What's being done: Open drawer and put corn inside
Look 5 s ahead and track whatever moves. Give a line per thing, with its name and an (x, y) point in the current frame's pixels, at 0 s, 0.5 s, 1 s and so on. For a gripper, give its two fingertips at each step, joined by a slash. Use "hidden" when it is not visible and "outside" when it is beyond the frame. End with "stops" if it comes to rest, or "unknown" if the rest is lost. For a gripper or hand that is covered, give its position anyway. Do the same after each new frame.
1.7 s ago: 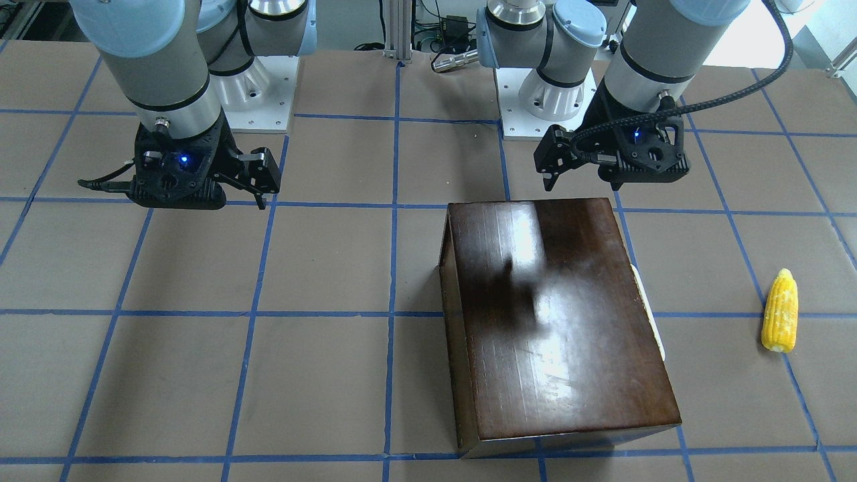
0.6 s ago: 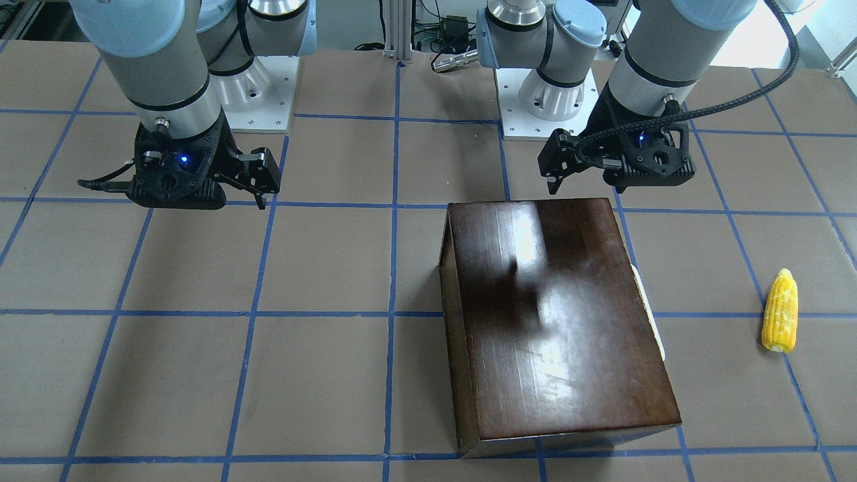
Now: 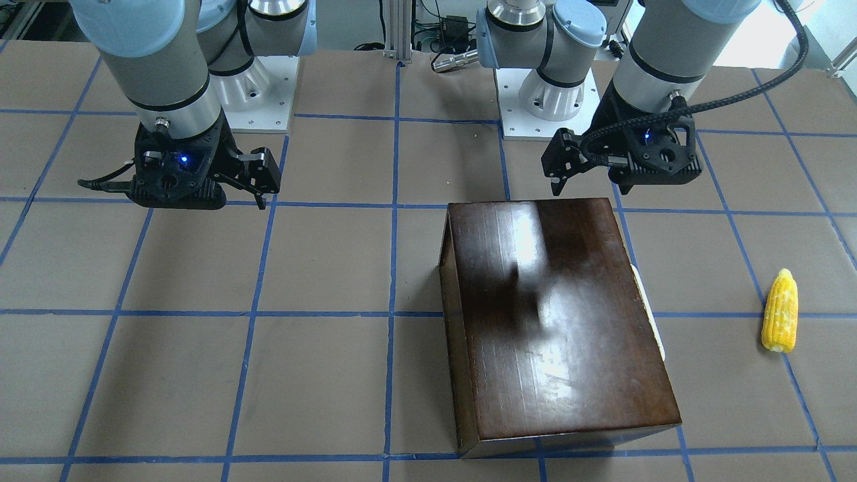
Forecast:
robot's left gripper: (616, 191)/(555, 192) (627, 203)/(565, 205) (679, 218)/(621, 224) (747, 242)/(694, 240) (739, 280)/(694, 270) (711, 311)/(673, 299) (692, 323)/(658, 312) (677, 328)/(647, 317) (664, 325)/(636, 315) (664, 326)/(635, 316) (672, 327)/(642, 317)

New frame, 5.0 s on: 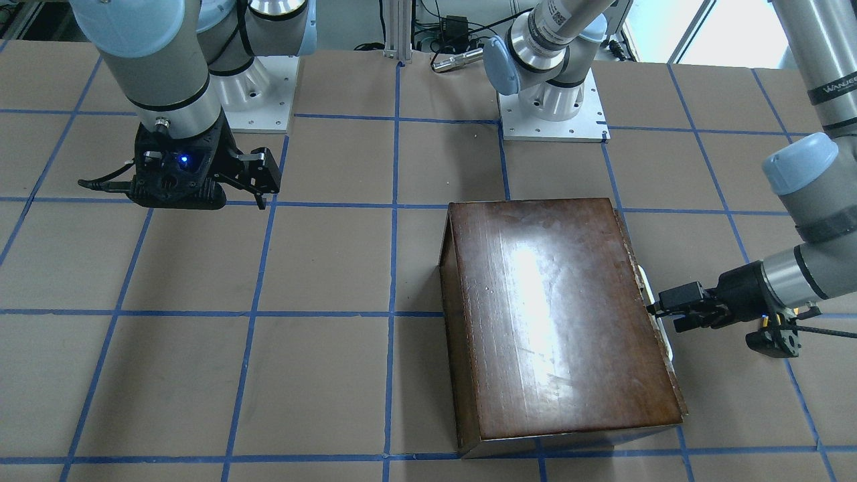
wooden drawer with white handle: (573, 317) (581, 317) (589, 316) (597, 316) (607, 316) (618, 316) (626, 316) (633, 315) (640, 315) stops
robot's left gripper: (671, 327)/(641, 317) (685, 328)/(653, 317) (697, 327)/(664, 317) (703, 327)/(670, 317) (714, 325)/(680, 315) (726, 324)/(692, 313) (740, 323)/(705, 310) (752, 323)/(716, 308) (786, 313)/(744, 299) (840, 300)/(792, 285) (840, 305)/(791, 286)

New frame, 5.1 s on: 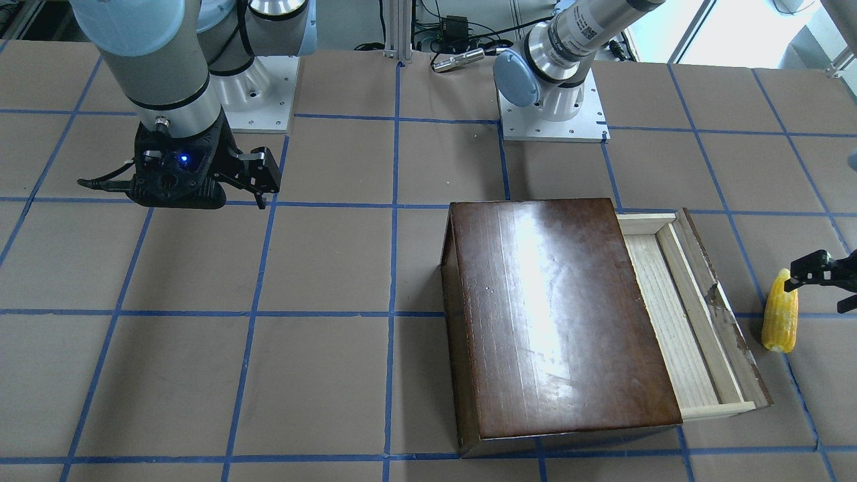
yellow corn cob: (779, 312) (786, 312) (793, 313) (799, 313) (835, 297) (836, 291) (812, 291) (748, 304) (706, 312) (687, 314) (678, 321)
robot's left gripper: (836, 307)/(787, 288) (814, 321)/(768, 301) (798, 324)/(763, 308) (800, 320)/(787, 315) (848, 308)/(833, 303) outside/(854, 287) (817, 297)/(801, 297) (745, 317)/(730, 318) (702, 318)/(689, 318) (689, 323)/(676, 323) (685, 327)/(669, 328)

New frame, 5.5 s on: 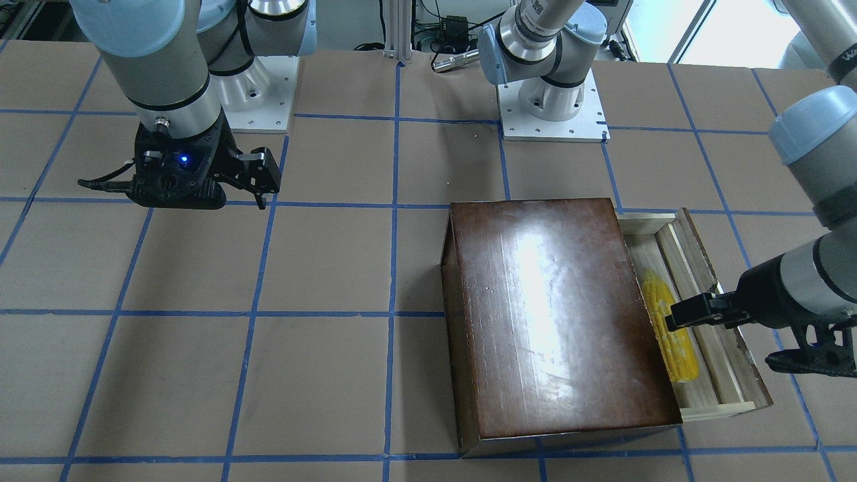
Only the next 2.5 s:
robot's left gripper: (719, 322)/(668, 325) (758, 314)/(699, 317) (674, 288)/(608, 291) (617, 248)/(550, 247) (612, 217)/(547, 215) (610, 215)/(546, 213)

